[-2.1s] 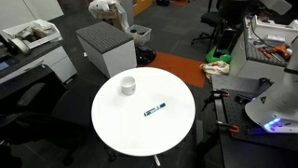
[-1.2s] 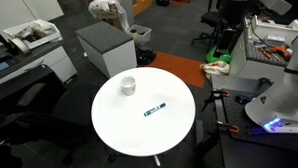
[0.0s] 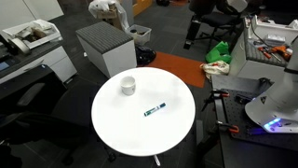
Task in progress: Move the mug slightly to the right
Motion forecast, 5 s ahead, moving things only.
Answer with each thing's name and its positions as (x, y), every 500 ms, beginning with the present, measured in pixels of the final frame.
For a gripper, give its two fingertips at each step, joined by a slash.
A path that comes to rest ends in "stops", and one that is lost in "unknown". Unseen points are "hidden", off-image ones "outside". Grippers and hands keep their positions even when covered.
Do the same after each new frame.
gripper: (189, 38)/(186, 48) (176, 42)/(171, 53) (165, 47)/(160, 58) (158, 56)/(153, 66) (153, 55)/(148, 67) (151, 55)/(150, 67) (149, 54)/(156, 65) (149, 53)/(159, 63) (146, 51)/(156, 61) (137, 52)/(148, 61) (127, 55)/(140, 63)

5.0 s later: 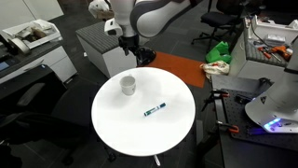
gripper: (127, 55)/(140, 63) (123, 61)/(136, 68) (125, 66)/(137, 72) (128, 71)/(139, 75) (128, 75)/(140, 79) (128, 78)/(140, 82) (130, 80)/(141, 84) (129, 81)/(140, 84) (127, 81)/(139, 84) (128, 82)/(139, 85) (129, 83)/(139, 85)

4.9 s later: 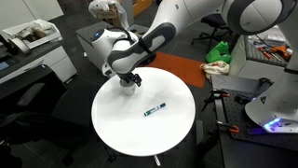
white mug: (128, 86) (128, 86) (128, 85) (128, 83) (127, 82) (128, 82) (129, 79) (131, 77) stops
gripper: (129, 83)/(139, 85) (130, 84)/(139, 86) (131, 84)/(137, 86) (132, 84)/(134, 85) (132, 83)/(134, 84) (132, 82)/(134, 83) (134, 80)/(136, 80) (135, 78)/(137, 78) (136, 79)/(140, 80) (133, 78)/(143, 81) (131, 76)/(140, 80)

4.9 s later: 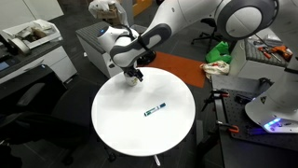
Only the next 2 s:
gripper: (132, 77)/(141, 80) (128, 73)/(138, 77) (125, 66)/(135, 73) (129, 57)/(138, 66) (137, 46)/(146, 56)

